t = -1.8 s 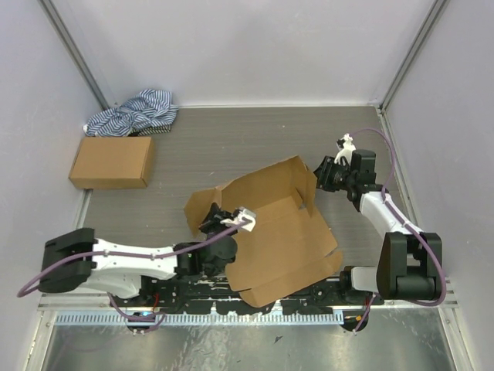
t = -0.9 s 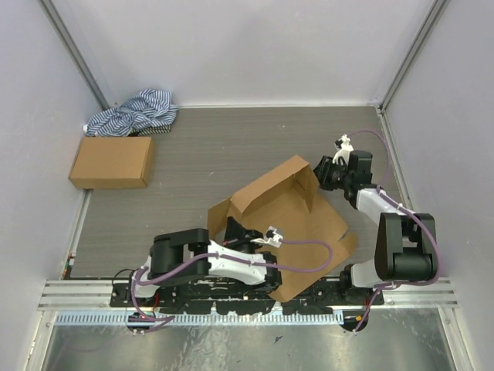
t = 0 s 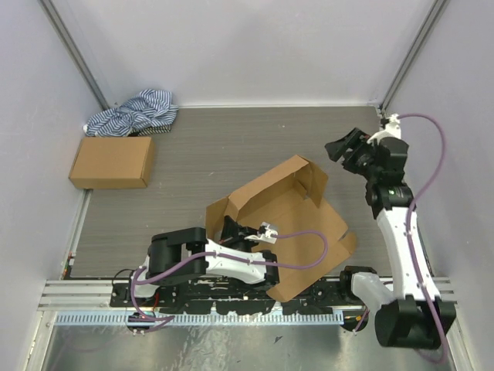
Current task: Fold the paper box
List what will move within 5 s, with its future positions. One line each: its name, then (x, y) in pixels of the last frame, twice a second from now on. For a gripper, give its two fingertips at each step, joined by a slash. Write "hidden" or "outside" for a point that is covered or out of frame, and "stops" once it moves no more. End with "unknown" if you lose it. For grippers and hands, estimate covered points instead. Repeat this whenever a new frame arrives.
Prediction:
brown paper box: (286, 227) (286, 227) (286, 227) (286, 227) (286, 226) (289, 221) (290, 218) (290, 216) (289, 215) (289, 209) (291, 200)
robot's left gripper: (229, 216)/(229, 216) (230, 217)/(230, 217) (231, 218)/(231, 218) (228, 218)/(235, 220) (230, 225)/(248, 233) (216, 212)/(242, 219) (186, 177)/(220, 178) (231, 155)/(261, 157) (189, 144)/(213, 143) (219, 148)/(241, 154) (237, 143)/(257, 156)
robot's right gripper: (327, 145)/(343, 154) (311, 159)/(321, 172) (289, 167)/(297, 177) (288, 170)/(289, 171) (288, 169)/(288, 170) (285, 164)/(285, 164) (285, 159)/(285, 160) (285, 159)/(285, 159) (284, 158)/(284, 158) (284, 153)/(284, 154) (287, 144)/(287, 145)

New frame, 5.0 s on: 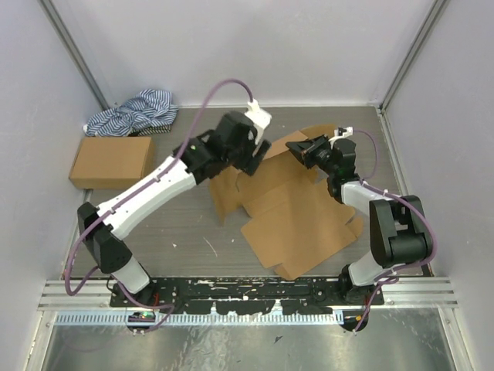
brown paper box: (291, 199) (291, 199) (288, 199) (276, 199) (266, 200) (266, 201) (266, 201) (265, 202) (260, 210) (258, 213) (254, 210)
robot's left gripper: (237, 148)/(257, 162) (230, 164)/(245, 178) (229, 165)/(235, 169) (219, 154)/(225, 159) (211, 157)/(221, 165) (217, 163)/(225, 168) (219, 163)/(223, 166) (220, 163)/(222, 164) (220, 164)/(220, 164) (216, 164)/(216, 164) (213, 164)/(213, 164)
robot's right gripper: (287, 144)/(287, 144) (286, 144)/(286, 144) (286, 144)/(286, 144) (279, 144)/(279, 145) (269, 147)/(269, 148) (266, 149)/(266, 150) (266, 149)/(267, 150) (266, 149)/(267, 151) (267, 152)/(271, 159) (304, 142)/(312, 149) (320, 153)/(326, 157)

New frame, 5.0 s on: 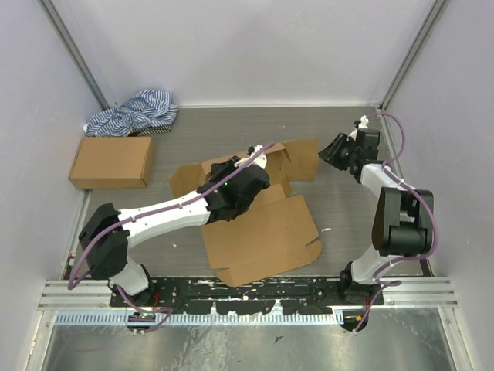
brown paper box: (253, 210) (254, 210) (253, 212) (252, 213) (252, 214) (254, 214) (255, 213) (259, 209) (263, 205) stops
robot's left gripper: (214, 165)/(214, 165) (215, 165)/(215, 165) (215, 165)/(215, 165) (216, 169)/(216, 169) (214, 173)/(214, 173) (216, 174)/(216, 174) (218, 175)/(218, 175) (220, 175)/(220, 175) stops
robot's right gripper: (320, 154)/(325, 158) (313, 149)/(317, 152) (302, 161)/(306, 162) (294, 173)/(299, 173) (288, 177)/(294, 176) (284, 175)/(292, 172) (274, 171)/(280, 168) (274, 167)/(282, 164) (267, 163)/(276, 159) (272, 161)/(281, 156) (266, 157)/(274, 151)

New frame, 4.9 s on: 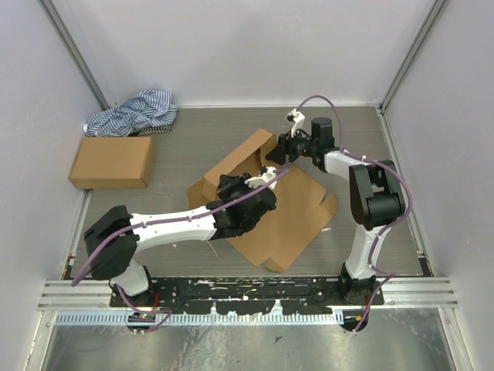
brown paper box: (264, 201) (263, 202) (259, 207) (258, 207) (258, 213) (259, 219) (259, 221) (262, 223) stops
robot's left gripper: (223, 176)/(223, 176) (225, 177)/(225, 177) (222, 176)/(224, 178) (216, 181)/(236, 189) (145, 173)/(165, 167) (149, 180)/(162, 171) (175, 182)/(185, 177) (190, 181)/(198, 180) (202, 192)/(210, 193) (211, 188)/(220, 190) (213, 188)/(223, 189)
robot's right gripper: (266, 157)/(274, 151) (271, 155)/(272, 155) (281, 163)/(282, 163) (293, 174)/(293, 174) (300, 184)/(301, 184) (298, 182)/(299, 182) (295, 183)/(296, 183) stops

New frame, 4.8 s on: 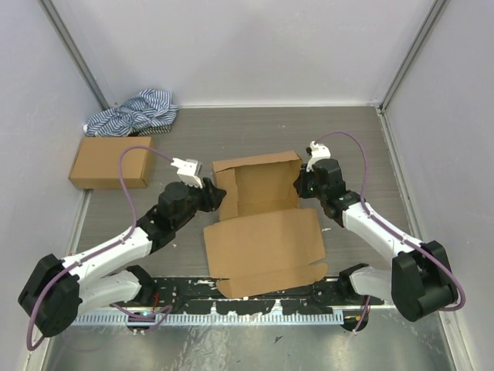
brown paper box: (264, 224) (256, 228) (251, 231) (249, 232) (252, 231) (254, 225) stops
robot's left gripper: (216, 189)/(225, 190) (208, 188)/(217, 189) (207, 186)/(207, 186) (204, 191)/(213, 191) (205, 194)/(217, 194) (192, 198)/(204, 199) (160, 200)/(174, 201) (159, 207)/(172, 208) (155, 209)/(169, 209) (151, 212)/(164, 212) (150, 212)/(164, 212)
robot's right gripper: (294, 184)/(295, 184) (290, 187)/(291, 187) (290, 193)/(290, 193) (288, 194)/(289, 194) (291, 193)/(292, 193) (285, 188)/(306, 190) (288, 176)/(303, 177) (288, 191)/(299, 191) (289, 196)/(299, 196) (284, 168)/(298, 169) (290, 173)/(293, 173)

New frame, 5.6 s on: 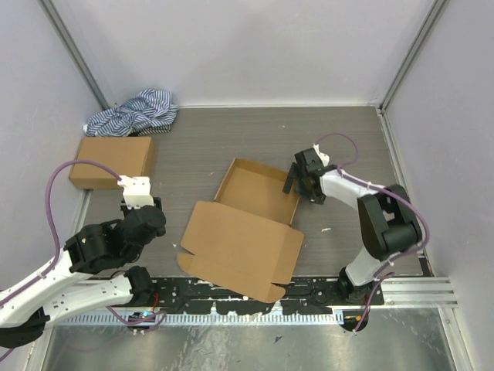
brown paper box: (246, 230) (246, 230) (246, 230) (236, 220) (248, 185) (262, 181) (265, 182) (265, 182) (260, 182) (251, 185) (243, 192)
robot's left gripper: (149, 212)/(162, 212) (148, 212)/(161, 212) (147, 213)/(161, 213) (148, 213)/(162, 213) (148, 213)/(162, 213) (147, 212)/(161, 211) (149, 210)/(164, 210) (172, 208)/(187, 209) (193, 177)/(208, 175) (188, 186)/(203, 184) (182, 184)/(196, 178)
robot's right gripper: (288, 192)/(311, 200) (276, 155)/(300, 154) (250, 165)/(266, 156) (259, 169)/(265, 166) (316, 182)/(317, 182) (302, 197)/(319, 218) (314, 174)/(314, 174) (307, 180)/(323, 181) (298, 188)/(309, 189) (288, 195)/(290, 195) (275, 209)/(298, 209)

